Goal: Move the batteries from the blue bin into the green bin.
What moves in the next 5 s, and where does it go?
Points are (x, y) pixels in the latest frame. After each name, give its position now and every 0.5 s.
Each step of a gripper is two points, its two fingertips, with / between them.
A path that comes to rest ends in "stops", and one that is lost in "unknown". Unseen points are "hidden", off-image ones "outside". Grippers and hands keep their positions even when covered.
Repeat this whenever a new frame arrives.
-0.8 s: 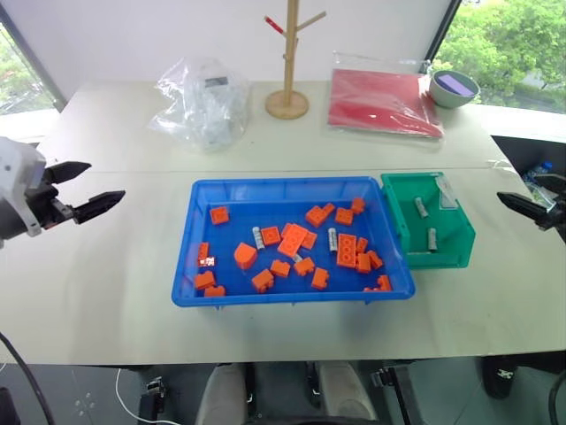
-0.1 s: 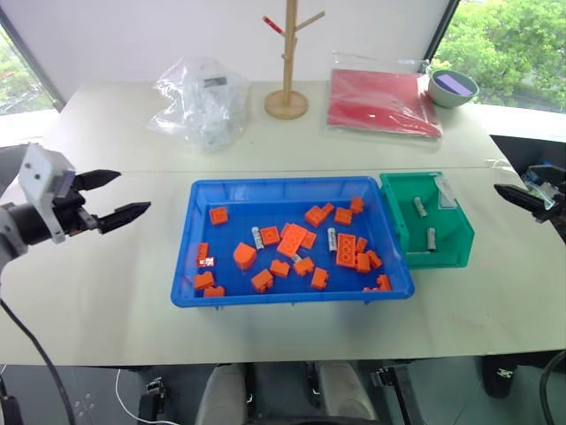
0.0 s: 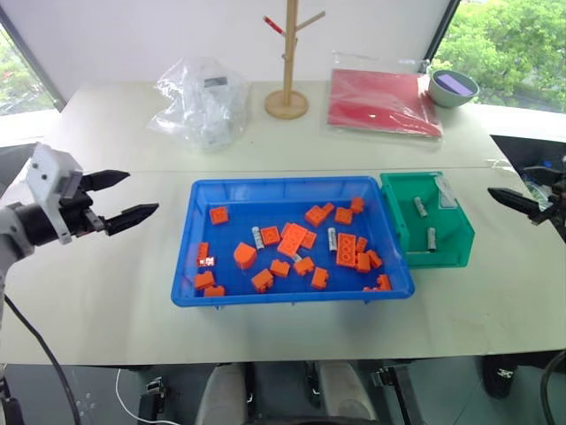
grey battery: (258, 237) (258, 237) (258, 237) (258, 237) (296, 208) (333, 178) (415, 200) (423, 227) hidden hidden hidden
grey battery: (295, 257) (295, 257) (295, 257) (295, 257) (300, 254) (304, 250) stops
long orange brick: (293, 240) (293, 240) (293, 240) (294, 242) (304, 237) (313, 233) (315, 232) (315, 232) (315, 232) (312, 231) (310, 230)
left gripper: (130, 174)/(159, 205) (197, 214)/(203, 260) (200, 215)/(204, 261) (202, 214)/(208, 260) (212, 209)/(219, 253) (223, 203)/(230, 247) (238, 196)/(245, 238) (241, 204)/(248, 249) (243, 205)/(251, 249) (243, 203)/(251, 248) (243, 200)/(250, 245)
right gripper: (523, 170)/(487, 189) (345, 147)/(343, 188) (258, 200)/(266, 240) (251, 216)/(261, 251) (294, 191)/(293, 220) (336, 165)/(326, 189) (428, 189)/(404, 209) (401, 179)/(380, 208) (353, 224)/(330, 247) (331, 238)/(306, 256) (317, 242)/(292, 258)

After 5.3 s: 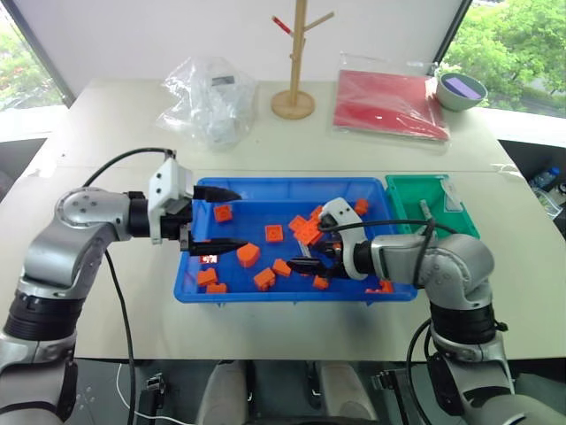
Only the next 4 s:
grey battery: (305, 250) (348, 232) (407, 211) hidden hidden hidden (420, 219) stops
grey battery: hidden hidden (334, 240) (334, 240) (334, 240) (334, 233) (334, 221) (387, 217) (429, 239)
long orange brick: (310, 230) (306, 225) (304, 219) stops
left gripper: (241, 197)/(249, 243) (240, 194)/(247, 239) (238, 195)/(246, 238) (239, 192)/(248, 235) (241, 189)/(250, 233) (241, 191)/(250, 234) (239, 193)/(249, 236) (232, 190)/(243, 233) (197, 180)/(210, 217)
right gripper: (311, 247)/(287, 263) (354, 231)/(342, 242) (418, 211)/(407, 220) (409, 212)/(401, 230) (365, 216)/(358, 252) (341, 213)/(337, 247) (337, 206)/(330, 234) (407, 188)/(385, 212) (491, 192)/(469, 223)

